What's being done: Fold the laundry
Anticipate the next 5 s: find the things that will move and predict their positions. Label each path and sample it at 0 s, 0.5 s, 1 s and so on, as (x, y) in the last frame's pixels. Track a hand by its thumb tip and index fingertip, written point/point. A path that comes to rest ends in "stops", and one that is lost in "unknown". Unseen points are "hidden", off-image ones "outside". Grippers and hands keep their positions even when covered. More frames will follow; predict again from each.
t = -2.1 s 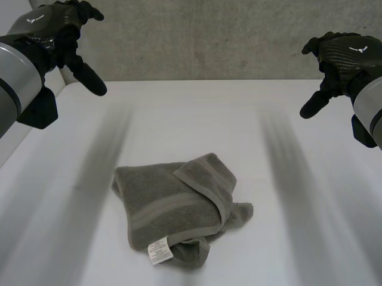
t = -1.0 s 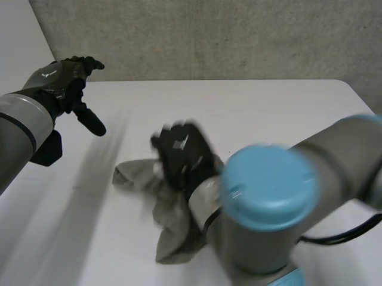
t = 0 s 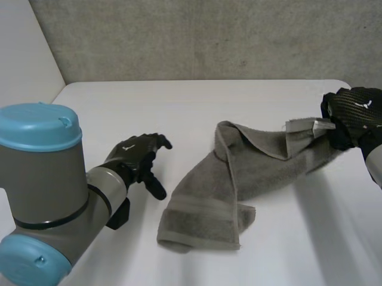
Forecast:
gray towel: (239, 181) (255, 186) (245, 189) (224, 181) (207, 165) (197, 157) (199, 162) (199, 162) (202, 162) (215, 175) (221, 47)
left hand: (162, 196)/(170, 147) (215, 217)/(227, 170) (192, 190)/(202, 163) (155, 169)/(163, 152) (135, 173)/(143, 158) (123, 185)/(137, 159) (123, 206)/(147, 160) (125, 211)/(143, 171) (125, 196)/(135, 174) (119, 192)/(130, 177) outside
right hand: (334, 139)/(326, 117) (327, 153)/(320, 132) (324, 169)/(312, 150) (315, 175)/(301, 157) (300, 173)/(287, 154) (300, 173)/(289, 154) (319, 175)/(311, 156) (325, 173)/(317, 155) (326, 178)/(316, 160) (337, 202)/(315, 182) outside

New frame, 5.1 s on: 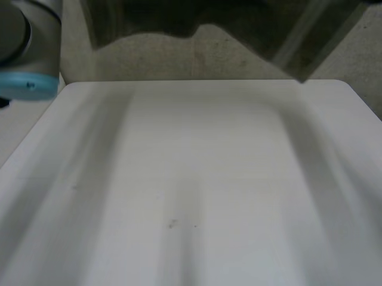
gray towel: (222, 15) (207, 147) (211, 149) (214, 150) (215, 152) (215, 155) (213, 152) (214, 154) (197, 127) (192, 94) (200, 61)
left hand: outside (120, 173)/(133, 150) (116, 173)/(129, 148) (112, 174)/(126, 146) (109, 174)/(122, 146) (104, 171)/(115, 143) (104, 171)/(115, 143) (104, 172)/(115, 144) (76, 114)/(89, 84) (66, 74)/(77, 44) (74, 54)/(81, 28)
right hand: outside (299, 173)/(286, 153) (305, 198)/(286, 167) (302, 212)/(284, 174) (295, 213)/(281, 173) (304, 218)/(288, 179) (310, 199)/(297, 169) (310, 203)/(301, 180) (349, 139)/(334, 113) (362, 89)/(346, 60) (350, 61)/(338, 32)

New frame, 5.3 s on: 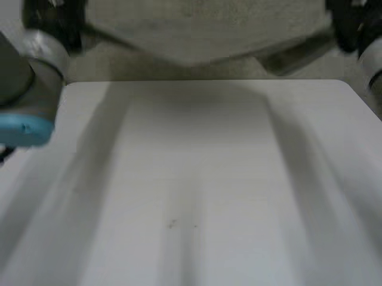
gray towel: (204, 41) (200, 107) (203, 144) (204, 164) (204, 166) (203, 166) (204, 168) (205, 171) (206, 173) (201, 176) (196, 179)
left hand: (78, 42)/(83, 18) (101, 101)/(107, 84) (112, 121)/(118, 108) (115, 131)/(125, 110) (102, 143)/(114, 90) (107, 149)/(116, 94) (109, 152)/(118, 97) (110, 154)/(119, 98) (110, 155)/(121, 100) (117, 160)/(128, 105) (123, 165)/(136, 110)
right hand: (344, 45)/(333, 15) (316, 106)/(303, 81) (304, 125)/(295, 105) (298, 120)/(288, 91) (314, 167)/(296, 123) (318, 180)/(307, 151) (274, 191)/(256, 162) (217, 202)/(191, 169) (161, 213)/(125, 176) (166, 213)/(135, 180) (172, 213)/(146, 185)

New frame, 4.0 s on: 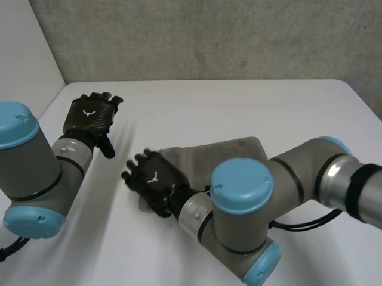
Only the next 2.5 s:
gray towel: (206, 173) (201, 176) (196, 179) (194, 181) stops
left hand: (110, 155)/(121, 100) (117, 160)/(128, 105) (123, 165)/(136, 110) (134, 177)/(146, 123) (148, 192)/(158, 140) (159, 205)/(168, 154)
right hand: (161, 213)/(125, 176) (166, 213)/(135, 180) (172, 213)/(146, 185) (186, 209)/(164, 177) (206, 201)/(187, 162) (223, 194)/(205, 150)

